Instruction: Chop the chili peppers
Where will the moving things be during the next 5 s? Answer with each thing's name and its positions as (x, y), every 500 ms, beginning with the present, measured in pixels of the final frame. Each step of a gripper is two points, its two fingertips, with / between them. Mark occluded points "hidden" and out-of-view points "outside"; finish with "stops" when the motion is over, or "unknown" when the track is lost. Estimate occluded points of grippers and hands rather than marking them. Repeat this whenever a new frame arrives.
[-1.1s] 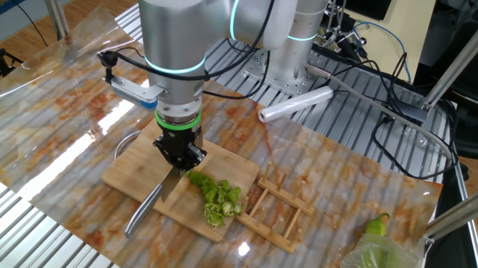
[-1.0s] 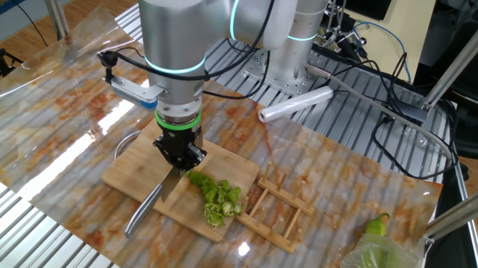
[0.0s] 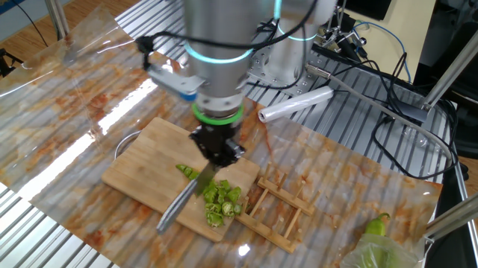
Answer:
steel cleaver knife: (204, 179) (225, 173) (240, 174) (242, 177) (242, 177) (243, 179) (246, 182) (252, 186) (256, 190) (258, 198) (258, 200)
gripper: (218, 170)/(217, 169) (242, 164)/(242, 164) (255, 166)/(255, 166) (255, 170)/(255, 170) (255, 170)/(255, 170) (255, 170)/(255, 169) (256, 170)/(255, 170) (262, 174)/(262, 174) (268, 180)/(268, 179) (270, 189)/(269, 188) (269, 192)/(269, 192)

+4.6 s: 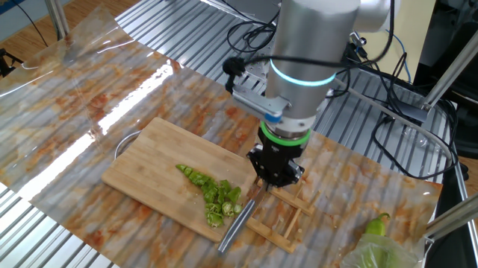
gripper: (269, 191)/(269, 190) (269, 192)/(268, 192) (268, 197)/(268, 197) (269, 198)/(268, 198) (269, 199)/(268, 199) (267, 200)/(267, 200) (267, 200)/(267, 200) (270, 202)/(263, 198) (271, 194)/(264, 189) (273, 187)/(258, 178) (259, 179)/(252, 175)

